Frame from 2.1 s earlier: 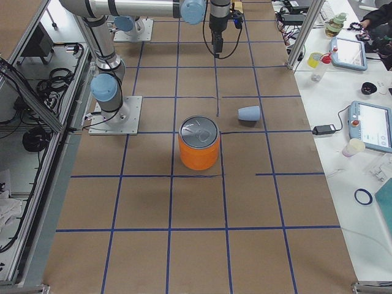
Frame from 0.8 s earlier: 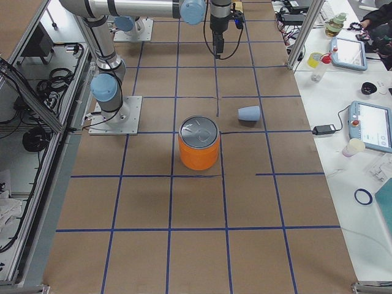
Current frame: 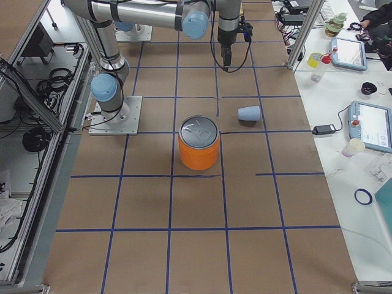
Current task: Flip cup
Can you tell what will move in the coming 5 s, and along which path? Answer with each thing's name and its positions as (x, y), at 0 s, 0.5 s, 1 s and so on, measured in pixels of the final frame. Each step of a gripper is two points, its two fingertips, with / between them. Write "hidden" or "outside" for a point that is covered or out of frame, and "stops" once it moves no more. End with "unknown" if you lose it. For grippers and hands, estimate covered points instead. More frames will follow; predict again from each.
light blue cup: (249, 114) (249, 114) (249, 114) (249, 114) (249, 114) (249, 114) (249, 99) (247, 69) (238, 60) (230, 51) (225, 48)
robot's right gripper: (223, 57)/(225, 70) (239, 85)/(241, 98) (247, 101)/(250, 115) (248, 105)/(250, 118) (249, 109)/(251, 122) (249, 111)/(251, 124) (251, 97)/(254, 108) (244, 66)/(252, 73) (234, 54)/(245, 56) (225, 50)/(236, 49) (219, 51)/(230, 50)

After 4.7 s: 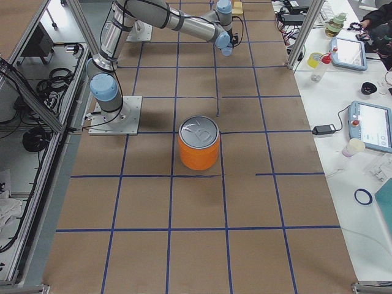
light blue cup: (227, 47) (224, 49) (221, 52) stops
robot's left gripper: outside outside outside outside outside outside outside (221, 13)/(221, 14) (226, 29)/(227, 27) (227, 38)/(228, 36) (224, 44)/(225, 42)
robot's right gripper: (221, 49)/(233, 48) (218, 52)/(229, 51) (216, 54)/(227, 53) (216, 55)/(227, 53) (218, 50)/(231, 48) (220, 44)/(232, 48) (221, 54)/(223, 64) (216, 53)/(215, 64) (215, 49)/(215, 60) stops

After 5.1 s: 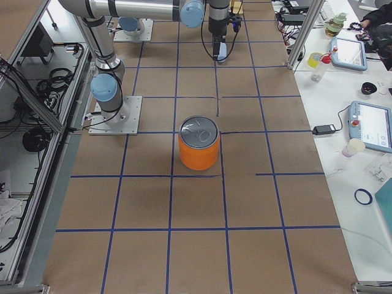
light blue cup: (221, 52) (221, 52) (221, 52) (222, 50) (225, 44) (227, 37) (230, 30) (232, 23) (233, 22) (233, 24) (233, 25)
robot's left gripper: (223, 45)/(225, 43) (223, 48)/(226, 44) (225, 48)/(226, 46) (226, 47)/(226, 47) (229, 41)/(229, 40) (231, 31)/(232, 31) (233, 20)/(233, 20) (238, 18)/(238, 18) (239, 21)/(239, 21) (238, 22)/(239, 24) (238, 15)/(239, 22)

